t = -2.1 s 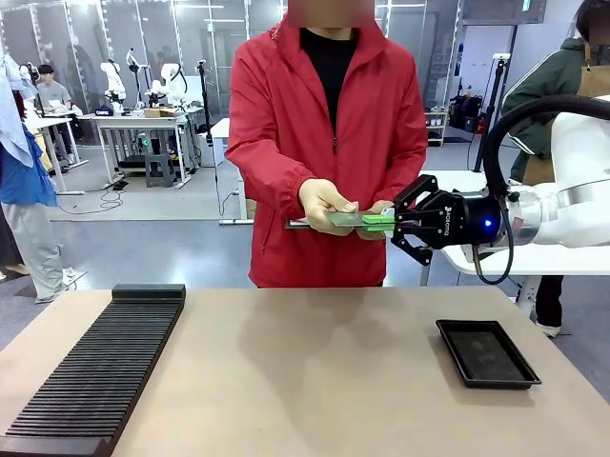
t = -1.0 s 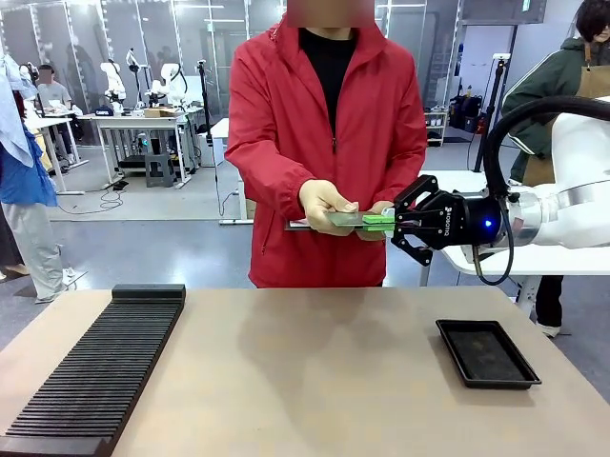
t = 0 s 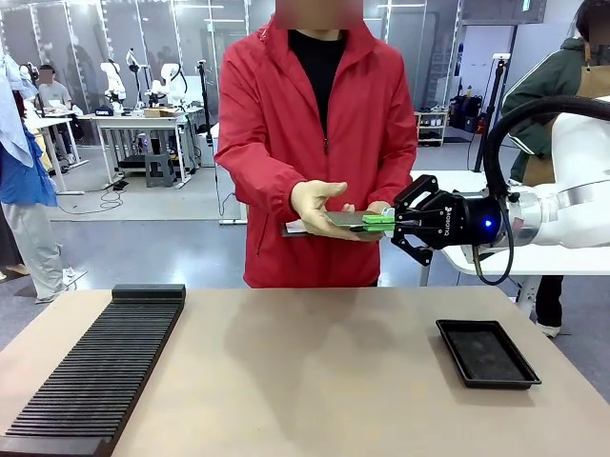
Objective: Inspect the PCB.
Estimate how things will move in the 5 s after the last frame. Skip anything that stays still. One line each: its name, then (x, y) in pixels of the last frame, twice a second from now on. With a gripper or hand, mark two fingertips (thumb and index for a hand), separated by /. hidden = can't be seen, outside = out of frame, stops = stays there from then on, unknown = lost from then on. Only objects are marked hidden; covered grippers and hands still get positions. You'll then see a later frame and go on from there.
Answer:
green circuit board: (354, 219) (354, 219) (354, 219) (354, 219) (356, 224) (405, 242) (454, 261) (474, 265) (486, 265) (490, 276) (485, 297)
black clipboard with paper: (333, 228) (324, 230) (322, 227) (330, 223) (328, 217) (318, 210) (308, 203) (303, 202) stops
pen: hidden hidden hidden (324, 220) (325, 214) (317, 196) (309, 177) (294, 174) (277, 175) (292, 177) (294, 177)
hand on the left: (346, 187)/(356, 233) (336, 188)/(352, 234) (320, 179)/(335, 225) (317, 181)/(321, 205) (323, 208)/(332, 212) (317, 198)/(324, 198) (311, 188)/(317, 184) (298, 189)/(303, 183) (283, 191)/(287, 186) (294, 190)/(301, 189) (295, 189)/(302, 190)
hand on the right: (365, 212)/(351, 235) (356, 213)/(340, 236) (351, 212)/(335, 234) (359, 210)/(345, 230) (357, 208)/(347, 226) (349, 204)/(335, 218) (340, 199)/(323, 210) (335, 198)/(316, 209) (330, 197)/(311, 210) stops
robot's right gripper: (365, 223)/(365, 222) (365, 223)/(365, 222) (365, 223)/(365, 222) (365, 223)/(365, 222) (366, 231)/(366, 229) (409, 263)/(409, 262) (464, 275)/(464, 274) (499, 281)/(498, 280) (499, 277)/(498, 276) (500, 285)/(500, 284) (498, 311)/(497, 311)

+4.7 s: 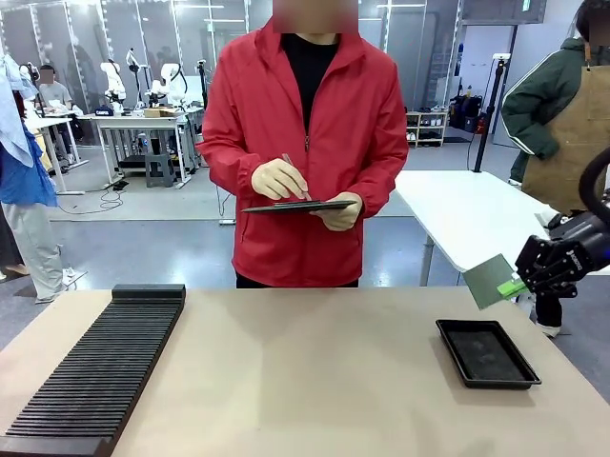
green circuit board: (491, 281) (481, 308) (478, 323) (478, 336) (480, 344) (483, 348) (484, 352) stops
black clipboard with paper: (299, 206) (303, 207) (304, 209) (304, 209) (299, 205) (297, 203) (297, 201) (302, 201) (315, 199) (295, 201) (300, 207)
pen: (297, 178) (292, 176) (292, 178) (293, 178) (301, 180) (294, 186) (291, 189) (297, 190) (315, 192) (296, 195) (300, 203)
hand on the left: (298, 189)/(307, 190) (294, 189)/(299, 189) (293, 191)/(299, 191) (295, 192)/(301, 191) (302, 189)/(309, 189) (294, 187)/(299, 189) (291, 185)/(295, 188) (292, 186)/(297, 187) (279, 195)/(292, 191) (266, 190)/(278, 205) (270, 194)/(274, 210)
hand on the right: (327, 201)/(310, 212) (331, 202)/(314, 213) (331, 203)/(316, 215) (331, 203)/(315, 214) (330, 198)/(313, 210) (334, 192)/(314, 206) (337, 187)/(316, 203) (342, 186)/(321, 203) (353, 189)/(326, 206) (336, 197)/(319, 207) (343, 201)/(324, 215)
robot's right gripper: (502, 296)/(501, 295) (492, 320)/(491, 319) (487, 335)/(486, 334) (490, 349)/(489, 348) (494, 360)/(482, 351) (504, 362)/(481, 348) (513, 354)/(481, 337) (518, 350)/(480, 332) (519, 350)/(481, 332) (519, 350)/(481, 331) (523, 343)/(486, 322)

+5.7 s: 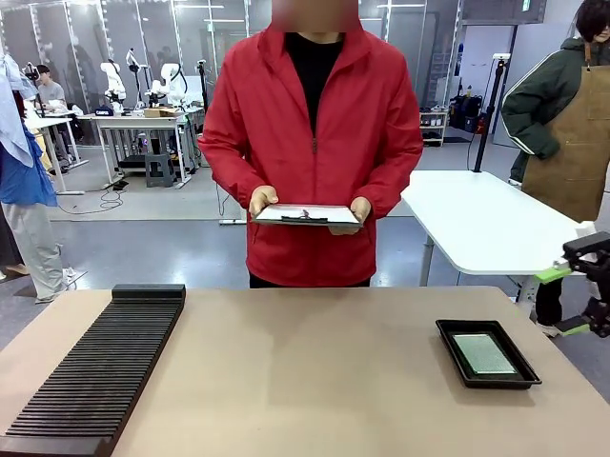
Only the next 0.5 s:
black clipboard with paper: (307, 215) (319, 208)
pen: (305, 213) (317, 204)
hand on the left: (275, 199)/(268, 217) (282, 193)/(290, 211)
hand on the right: (353, 207)/(330, 227) (360, 204)/(335, 214)
robot's right gripper: (557, 330)/(540, 281) (602, 361)/(604, 301)

